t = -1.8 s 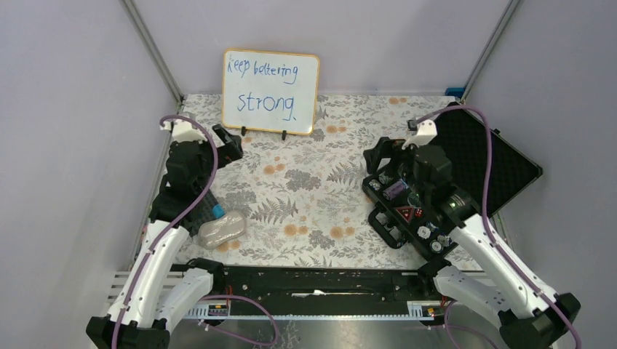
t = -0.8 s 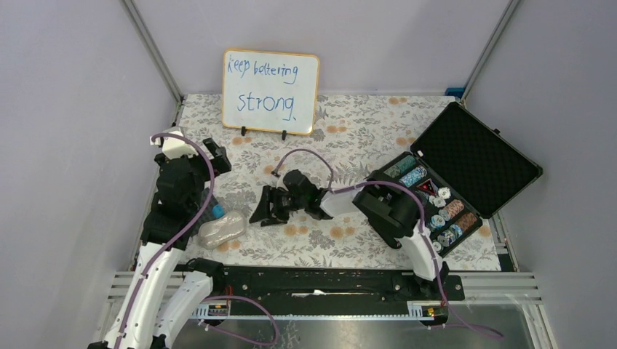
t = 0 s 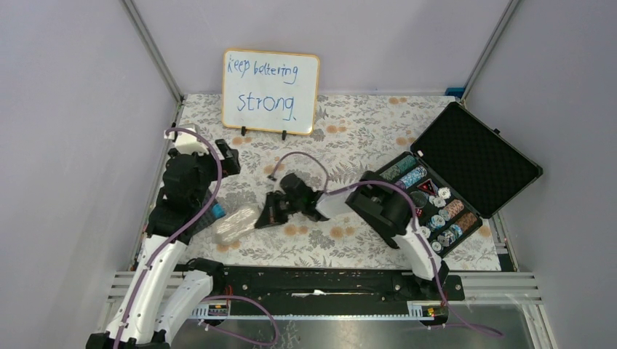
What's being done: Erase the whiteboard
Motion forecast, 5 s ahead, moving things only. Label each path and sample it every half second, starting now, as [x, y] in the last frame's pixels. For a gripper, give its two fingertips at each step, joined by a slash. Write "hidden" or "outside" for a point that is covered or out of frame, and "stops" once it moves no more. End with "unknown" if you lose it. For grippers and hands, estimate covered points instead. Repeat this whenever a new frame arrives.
grey cleaning cloth: [236, 223] [272, 213] [307, 204] [311, 200] [297, 197] [262, 179] [250, 172] [248, 172] [245, 165] [241, 156] [233, 146]
robot's left gripper: [206, 155]/[236, 150] [276, 176]/[299, 189] [299, 208]/[314, 229] [296, 205]/[307, 220] [302, 207]/[303, 207] [259, 168]/[260, 169] [251, 165]/[252, 165] [249, 165]/[250, 165] [243, 162]/[244, 161] [245, 150]/[245, 150] [239, 135]/[240, 135]
robot's right gripper: [256, 225]/[256, 225] [313, 193]/[313, 193] [321, 205]/[321, 205] [323, 207]/[323, 207] [320, 199]/[331, 199] [336, 169]/[361, 172] [322, 159]/[344, 164] [305, 118]/[322, 124] [308, 101]/[318, 104] [304, 114]/[308, 115] [303, 115]/[303, 115]

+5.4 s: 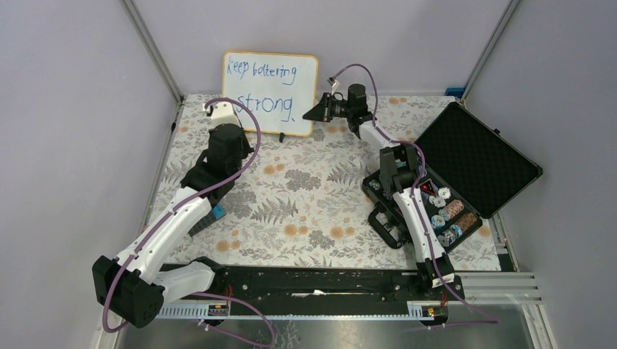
grey cleaning cloth: [230, 147] [231, 147] [243, 133] [228, 137] [240, 141] [280, 137] [255, 135] [243, 133] [307, 138] [302, 136] [294, 135]
yellow-framed whiteboard: [269, 94] [272, 103] [272, 120] stops
robot's left gripper: [240, 133]/[240, 133] [242, 134]/[243, 134] [242, 142]/[242, 142] [229, 144]/[230, 143] [248, 136]/[248, 135] [298, 134]/[298, 133] [253, 126]/[253, 125] [240, 123]/[241, 123] [321, 135]/[322, 136] [316, 134]/[317, 134] [253, 121]/[253, 120]
robot's right gripper: [303, 117]/[303, 117] [306, 128]/[306, 128] [311, 144]/[311, 144] stops

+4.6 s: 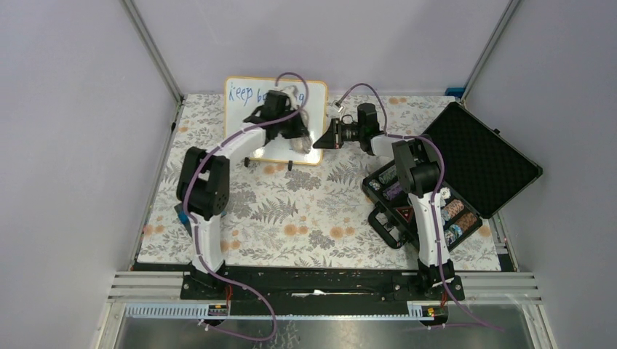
grey cleaning cloth: [300, 135] [292, 135] [285, 134] [304, 142] [271, 143] [274, 147] [296, 155] [274, 150] [235, 142] [259, 138] [297, 129]
robot's left gripper: [305, 132]/[305, 132] [252, 120]/[253, 120] [285, 128]/[285, 128] [314, 142]/[314, 142] [271, 139]/[271, 138] [278, 140]/[279, 140] [322, 157]/[323, 157] [281, 139]/[282, 138] [232, 136]/[233, 136] [258, 129]/[258, 129] [313, 125]/[313, 125]

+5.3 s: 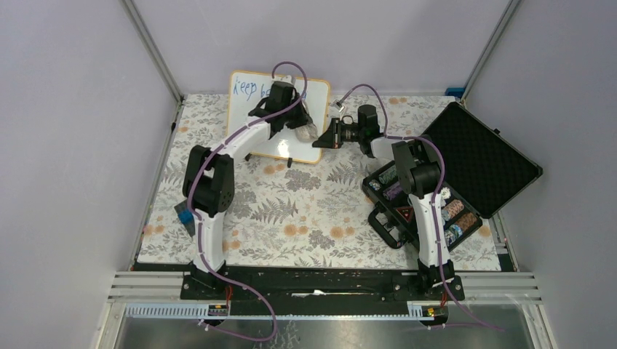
grey cleaning cloth: [305, 125] [308, 111] [316, 100] [321, 92] [318, 94] [314, 96] [306, 97] [275, 92] [277, 90] [318, 100] [299, 102]
robot's left gripper: [308, 119]/[309, 119] [258, 91]/[258, 91] [305, 88]/[306, 88] [325, 94]/[326, 94] [262, 72]/[262, 71] [278, 78]/[279, 78] [316, 95]/[316, 95] [270, 82]/[270, 82] [273, 83]/[274, 82] [326, 100]/[327, 100] [295, 98]/[295, 98]

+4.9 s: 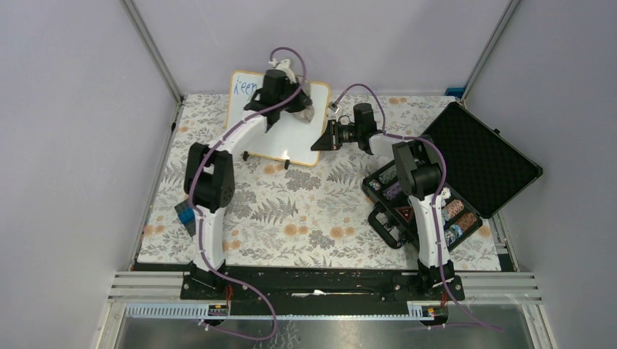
grey cleaning cloth: [304, 103] [278, 99] [309, 111] [294, 111] [284, 109] [291, 112] [298, 114] [273, 108] [245, 102] [256, 87] [256, 81]
robot's left gripper: [307, 101]/[308, 101] [283, 96]/[283, 96] [315, 113]/[315, 113] [308, 112]/[308, 112] [253, 102]/[254, 102] [287, 108]/[288, 108] [313, 117]/[313, 117] [256, 100]/[257, 100] [248, 93]/[248, 92] [271, 71]/[271, 71] [262, 78]/[263, 77]

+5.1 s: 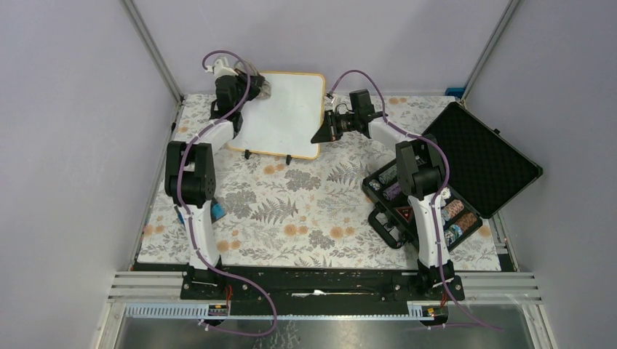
grey cleaning cloth: [254, 82] [232, 83] [242, 77] [247, 75] [226, 84] [228, 76] [226, 82] [227, 89] [227, 75] [227, 86] [226, 83]
robot's left gripper: [259, 78]/[259, 77] [237, 78]/[237, 78] [249, 72]/[249, 72] [251, 72]/[252, 71] [229, 79]/[229, 79] [236, 70]/[236, 69] [233, 88]/[233, 88] [233, 84]/[233, 84] [233, 71]/[233, 70] [235, 84]/[235, 84] [232, 68]/[233, 68]

